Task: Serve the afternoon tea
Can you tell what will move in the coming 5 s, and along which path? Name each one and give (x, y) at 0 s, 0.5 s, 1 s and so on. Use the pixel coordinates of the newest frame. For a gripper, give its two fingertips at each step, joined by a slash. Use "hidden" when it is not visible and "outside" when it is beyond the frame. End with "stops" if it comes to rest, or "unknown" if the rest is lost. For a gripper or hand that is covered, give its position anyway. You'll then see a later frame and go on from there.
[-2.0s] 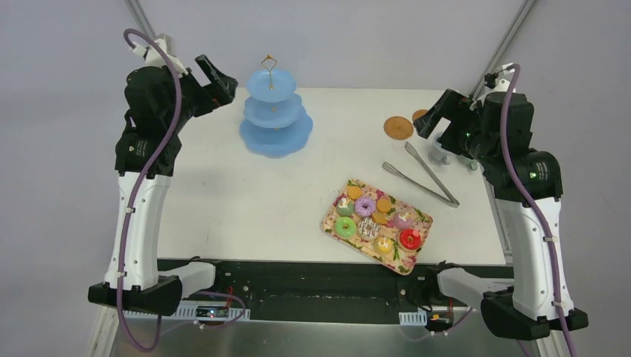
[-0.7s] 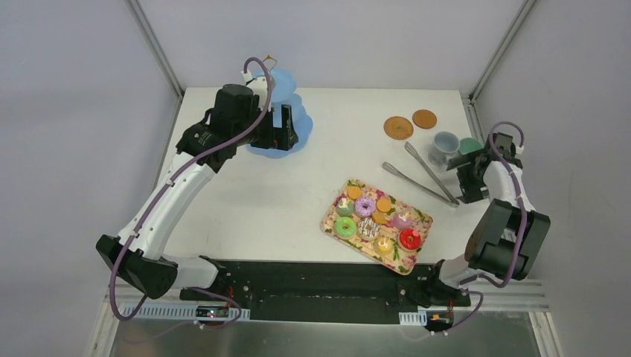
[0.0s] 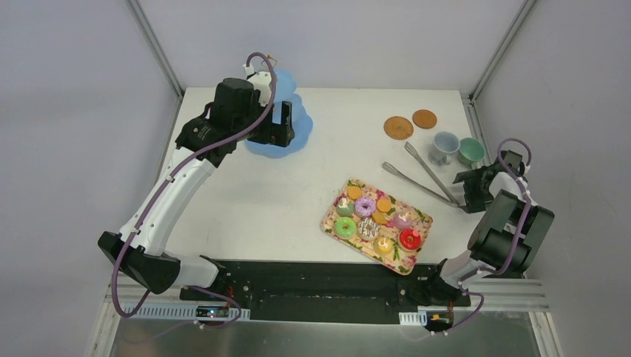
metal tongs: (423, 178) (399, 165) (393, 158) (392, 160) (394, 159) (394, 159) (393, 158) (389, 158) (384, 158) (379, 158) (378, 158)
robot's left gripper: (265, 127)/(294, 133) (264, 125)/(293, 132) (265, 124)/(294, 132) (274, 139)/(302, 149) (273, 139)/(302, 149) (273, 133)/(302, 144) (271, 131)/(300, 142) (271, 131)/(300, 142) (274, 131)/(303, 140) (271, 134)/(301, 139) (268, 138)/(298, 142)
robot's right gripper: (454, 185)/(462, 206) (420, 175)/(432, 192) (408, 153)/(430, 164) (390, 163)/(411, 156) (388, 168)/(409, 157) (393, 163)/(414, 152) (391, 164)/(411, 154) (386, 164)/(403, 156) (384, 150)/(401, 148) (377, 160)/(401, 157) (369, 166)/(390, 157)

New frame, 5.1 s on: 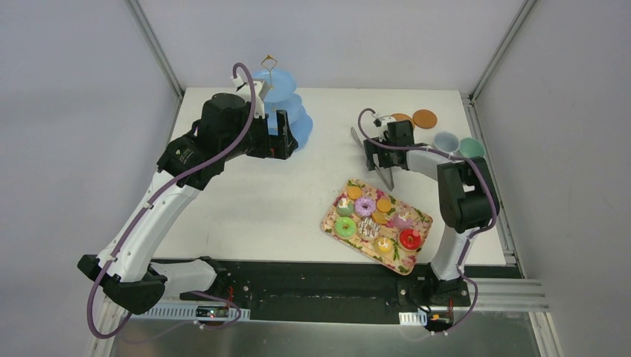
metal tongs: (378, 158) (380, 159) (378, 151) (380, 150) (388, 157) (386, 162) (388, 163) (392, 162) (393, 167) (392, 181) (395, 195)
blue three-tier cake stand: (275, 116) (275, 116) (275, 116) (275, 116) (275, 116) (275, 116) (275, 116) (277, 116) (283, 116) (290, 117) (292, 119)
robot's left gripper: (267, 139)/(297, 143) (267, 139)/(297, 144) (267, 139)/(297, 143) (274, 133)/(303, 137) (274, 130)/(304, 133) (237, 145)/(255, 125) (225, 145)/(230, 123) (233, 126)/(237, 111) (258, 130)/(262, 116) (265, 137)/(270, 123) (251, 148)/(262, 129)
robot's right gripper: (369, 164)/(390, 156) (373, 162)/(386, 157) (372, 149)/(385, 147) (376, 152)/(388, 155) (383, 166)/(394, 170) (381, 170)/(390, 175) (383, 171)/(392, 175) (388, 168)/(398, 173) (388, 170)/(397, 175) (387, 187)/(397, 192) (391, 202)/(401, 207)

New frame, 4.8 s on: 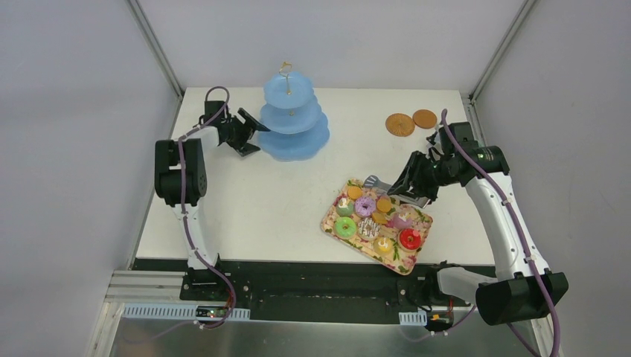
metal tongs: (393, 190) (398, 205) (399, 213) (405, 216) (406, 219) (412, 226) (416, 220) (415, 216) (414, 214) (411, 218) (409, 220)
robot's left gripper: (259, 146)/(268, 129) (240, 152)/(254, 134) (255, 169)/(272, 153) (259, 171)/(277, 155) (261, 166)/(279, 151) (263, 166)/(281, 151) (266, 163)/(283, 148) stops
robot's right gripper: (389, 197)/(400, 202) (392, 209)/(402, 214) (393, 218)/(403, 222) (399, 220)/(408, 228) (396, 221)/(404, 230) (401, 228)/(410, 236) (414, 221)/(425, 228) (413, 214)/(425, 220) (408, 213)/(421, 219) (405, 218)/(419, 224) (404, 223)/(419, 229)

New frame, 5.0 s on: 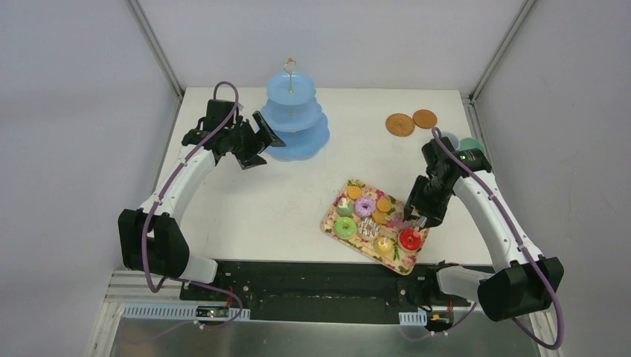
metal tongs: (409, 220) (409, 219) (407, 207) (388, 164) (353, 135) (334, 118) (328, 116) (322, 116) (322, 116) (344, 130) (386, 190)
pink cupcake: (400, 221) (400, 220) (396, 206) (371, 154) (335, 124) (316, 107) (310, 106) (305, 107) stops
robot's left gripper: (267, 160)/(285, 144) (267, 160)/(284, 144) (264, 162)/(283, 146) (252, 166)/(273, 152) (242, 173)/(265, 159) (241, 174)/(264, 160) (241, 169)/(264, 156) (241, 166)/(265, 153) (241, 165)/(265, 153) (245, 164)/(268, 151) (253, 175)/(274, 161)
robot's right gripper: (404, 223)/(419, 229) (404, 223)/(416, 228) (406, 216)/(416, 220) (380, 165)/(388, 166) (341, 125)/(349, 125) (330, 123)/(337, 123) (322, 118)/(330, 117) (317, 119)/(328, 119) (318, 119)/(329, 118) (335, 128)/(345, 127) (382, 198)/(393, 198)

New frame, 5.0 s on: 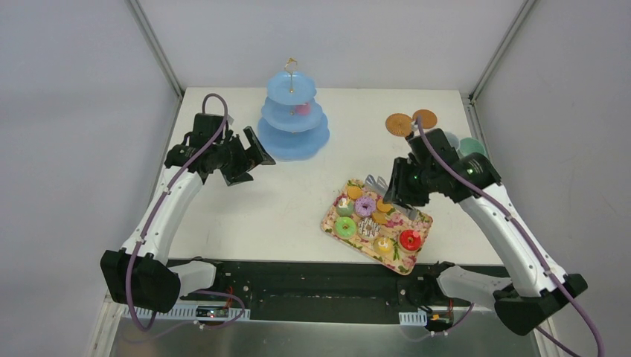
metal tongs: (390, 196) (396, 214) (389, 217) (378, 220) (378, 222) (380, 222) (383, 223) (387, 222) (389, 222) (389, 222) (391, 213)
orange rectangular biscuit: (380, 217) (380, 217) (380, 217) hidden hidden hidden hidden (380, 217) (380, 216) (381, 215) (380, 202)
robot's right gripper: (385, 203)/(395, 203) (391, 221)/(401, 221) (382, 226)/(392, 223) (375, 224)/(385, 220) (377, 225)/(386, 221) (379, 226)/(386, 223) (382, 228)/(388, 226) (386, 224)/(390, 223) (389, 225)/(394, 224) (389, 227)/(396, 226) (388, 217)/(393, 216)

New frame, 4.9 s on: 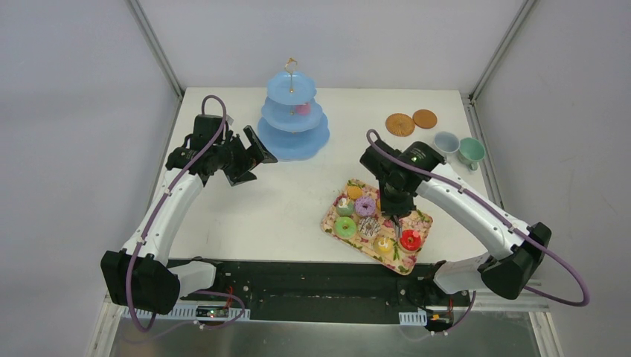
metal tongs: (390, 217) (391, 172) (365, 94) (337, 80) (333, 86) (329, 90) (326, 88) (328, 89) (344, 105) (385, 155) (389, 195)
orange rectangular biscuit: (380, 205) (373, 161) (334, 74) (307, 61) (302, 68) (299, 75) (298, 79) stops
robot's right gripper: (389, 220)/(394, 219) (388, 176)/(392, 177) (361, 92)/(363, 94) (331, 85)/(333, 87) (327, 89)/(329, 91) (326, 92)/(328, 95) (323, 90)/(327, 96) (322, 91)/(326, 99) (330, 90)/(335, 99) (379, 137)/(389, 142) (383, 212)/(395, 214)

